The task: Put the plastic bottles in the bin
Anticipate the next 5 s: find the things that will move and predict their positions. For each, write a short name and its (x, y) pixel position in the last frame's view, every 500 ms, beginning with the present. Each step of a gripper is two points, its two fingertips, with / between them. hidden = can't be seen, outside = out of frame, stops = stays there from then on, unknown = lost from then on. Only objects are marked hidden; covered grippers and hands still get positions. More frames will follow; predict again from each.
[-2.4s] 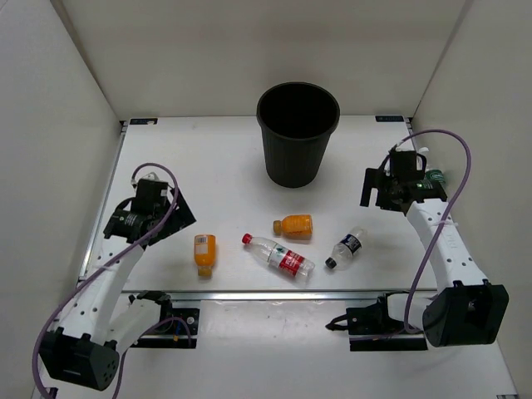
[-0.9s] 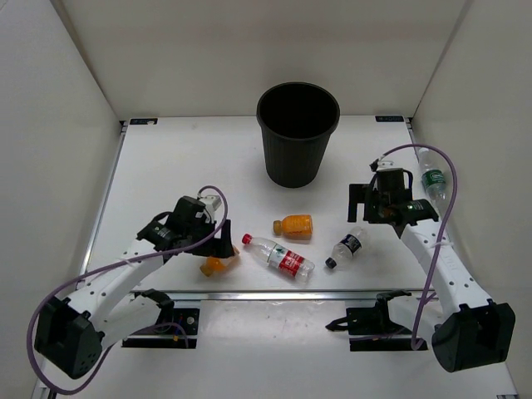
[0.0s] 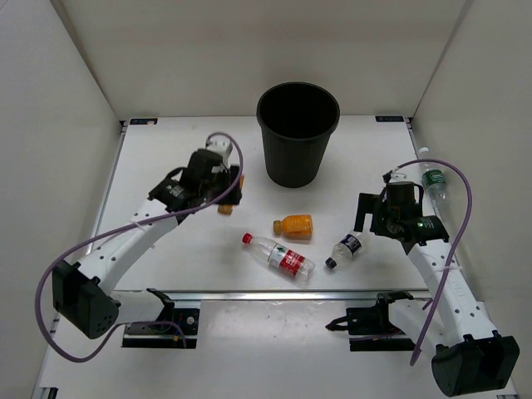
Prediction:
orange juice bottle with white label: (230, 194) (274, 139) (296, 126) hidden hidden hidden hidden hidden hidden hidden hidden
small clear bottle with black label: (347, 249) (347, 249) (347, 249) (347, 249) (355, 184) (313, 95) hidden hidden hidden hidden hidden
clear bottle with red label: (280, 257) (280, 257) (280, 257) (280, 257) (280, 257) (280, 257) (280, 257) (280, 257) (280, 257) (268, 255) (282, 133)
robot's left gripper: (221, 192)/(241, 194) (291, 78)/(312, 79) (291, 89)/(319, 92) (208, 169)/(236, 167) (194, 230)/(219, 221) (201, 250)/(224, 239) (204, 252)/(227, 242) (232, 252)/(257, 242) (255, 254)/(279, 245) (259, 251)/(271, 247) (262, 133)/(281, 132)
robot's right gripper: (358, 223)/(390, 227) (356, 233)/(388, 240) (351, 233)/(380, 248) (341, 241)/(366, 256) (351, 184)/(367, 190) (304, 81)/(322, 79) (291, 88)/(324, 80) (363, 123)/(403, 123) (396, 173)/(431, 184) (396, 189)/(430, 201) (368, 212)/(401, 217)

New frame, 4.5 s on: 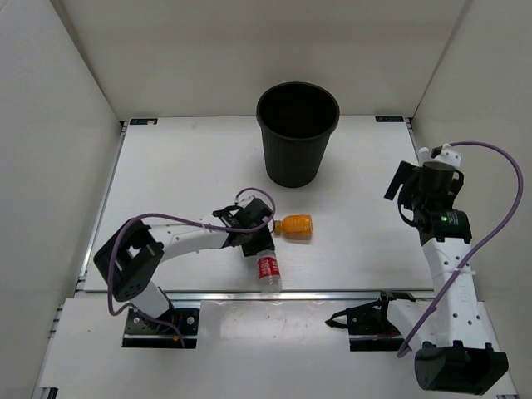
clear bottle with red label: (267, 260) (282, 138) (297, 111) (299, 126) (299, 131) (299, 131) hidden (298, 131) stops
orange juice bottle: (293, 226) (293, 226) (293, 226) (293, 226) (293, 228) (289, 225) (283, 139) (305, 120) (303, 137) stops
robot's left gripper: (260, 252)/(273, 247) (258, 144)/(277, 142) (287, 90)/(311, 93) (265, 89)/(297, 92) (177, 222)/(204, 215) (175, 232)/(201, 221) (183, 232)/(208, 222) (185, 235)/(209, 224) (185, 214)/(211, 206) (179, 184)/(205, 176) (173, 195)/(199, 185)
robot's right gripper: (396, 188)/(430, 200) (371, 210)/(404, 216) (336, 231)/(366, 224) (306, 238)/(322, 214) (291, 240)/(296, 214) (291, 239)/(296, 226) (264, 174)/(273, 153) (298, 109)/(324, 94) (398, 98)/(435, 94) (413, 182)/(444, 177) (422, 185)/(446, 181)

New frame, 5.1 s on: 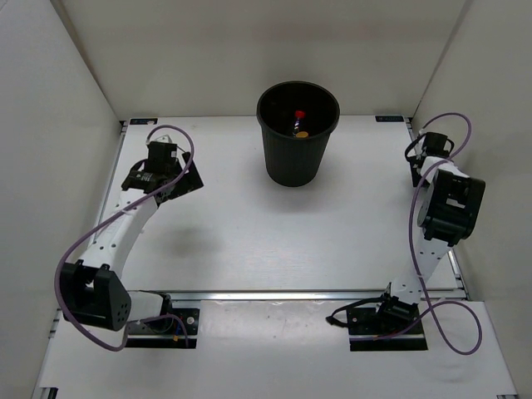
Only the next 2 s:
clear bottle with green label: hidden hidden (303, 67) (301, 109) (301, 111)
robot's right gripper: (426, 184)/(444, 182) (408, 139)/(420, 136) (306, 88)/(317, 81) (319, 107)/(350, 100) (386, 192)/(418, 203)

